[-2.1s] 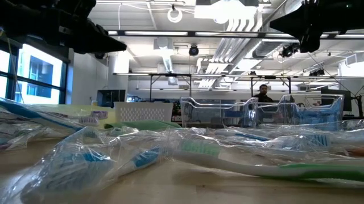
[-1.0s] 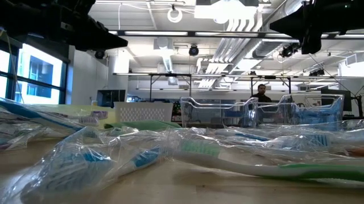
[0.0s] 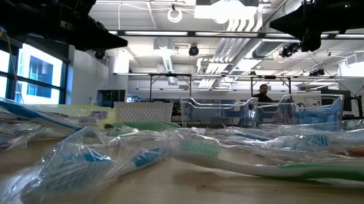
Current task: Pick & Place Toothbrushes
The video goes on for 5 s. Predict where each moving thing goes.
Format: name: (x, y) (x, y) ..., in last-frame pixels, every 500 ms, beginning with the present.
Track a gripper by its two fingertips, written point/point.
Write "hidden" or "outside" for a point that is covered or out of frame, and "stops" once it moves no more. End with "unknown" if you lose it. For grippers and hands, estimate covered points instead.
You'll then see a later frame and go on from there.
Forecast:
wrapped orange and white toothbrush: (177, 133) (177, 133) (177, 133) (177, 133) (177, 133) (177, 133) (177, 133) (177, 133) (177, 133) (178, 130) (184, 125)
robot's left gripper: (127, 45)/(127, 44) (127, 45)/(127, 45) (132, 62)/(132, 62) (141, 86)/(141, 86) (149, 96)/(149, 93) (159, 106)/(161, 105) (164, 122)/(167, 121) (160, 130)/(164, 132) (154, 134)/(158, 136) (154, 138)/(157, 139) (165, 130)/(166, 130)
robot's right gripper: (270, 25)/(270, 25) (270, 23)/(270, 24) (272, 16)/(272, 16) (272, 17)/(272, 17) (269, 25)/(269, 25) (267, 30)/(267, 30) (267, 30)/(267, 30) (267, 30)/(267, 30) stops

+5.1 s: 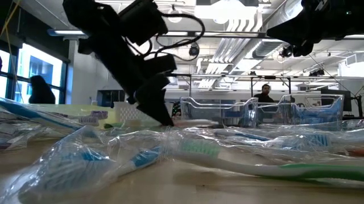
wrapped orange and white toothbrush: (185, 124) (181, 71) (120, 41) (83, 55) hidden hidden hidden hidden hidden hidden hidden
robot's left gripper: (169, 126)/(170, 126) (167, 70)/(168, 70) (119, 36)/(120, 36) (81, 56)/(82, 57) (77, 87)/(78, 88) (79, 103)/(81, 104) (79, 114)/(80, 115) (73, 121)/(74, 121) (79, 116)/(84, 118) (82, 116)/(88, 117) (82, 116)/(87, 117)

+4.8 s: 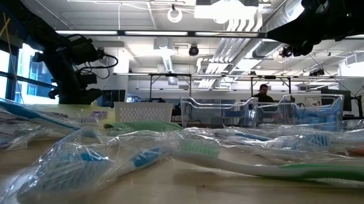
robot's left gripper: (83, 115)/(89, 116) (82, 116)/(88, 117) (98, 99)/(102, 99) (109, 63)/(110, 61) (115, 56)/(115, 54) (119, 53)/(118, 51) (119, 54)/(117, 52) (126, 35)/(125, 30) (138, 30)/(138, 26) (164, 33)/(164, 31) (175, 53)/(176, 52)

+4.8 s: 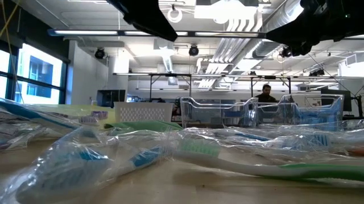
robot's left gripper: (174, 41)/(176, 40) (186, 72)/(189, 72) (191, 105)/(195, 102) (199, 90)/(203, 87) (202, 99)/(208, 97) (189, 110)/(193, 110) (190, 122)/(203, 122) (191, 135)/(205, 135) (191, 140)/(204, 141) (193, 142)/(197, 142) (197, 141)/(197, 141)
robot's right gripper: (266, 36)/(266, 36) (266, 36)/(266, 36) (266, 36)/(266, 36) (267, 36)/(266, 36) (268, 40)/(268, 40) (268, 42)/(268, 42) stops

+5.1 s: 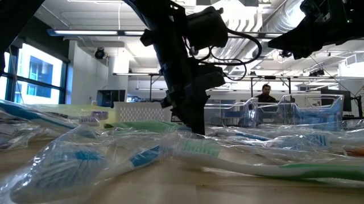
wrapped blue and white toothbrush: (215, 133) (202, 111) (186, 58) (171, 49) (146, 68) (143, 79) (142, 93) (141, 104) (143, 107) (144, 109) (144, 112)
robot's left gripper: (197, 140)/(197, 140) (184, 112)/(184, 112) (170, 62)/(170, 62) (158, 53)/(158, 53) (135, 68)/(135, 68) (133, 80)/(133, 80) (132, 99)/(132, 99) (135, 104)/(135, 104) stops

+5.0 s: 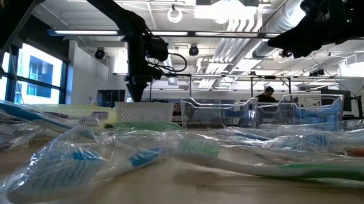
robot's left gripper: (136, 103)/(137, 105) (155, 91)/(155, 93) (177, 67)/(175, 69) (181, 35)/(176, 38) (144, 41)/(140, 43) (134, 38)/(130, 36) (131, 25)/(125, 17) (120, 26)/(113, 20) (83, 38)/(82, 38) (52, 43)/(51, 43) (50, 71)/(26, 62)
robot's right gripper: (268, 43)/(268, 43) (268, 43)/(268, 43) (271, 52)/(271, 53) (271, 52)/(271, 52) (272, 50)/(272, 50) (271, 49)/(271, 49) (271, 49)/(271, 49) (271, 49)/(271, 49) (271, 49)/(271, 49) stops

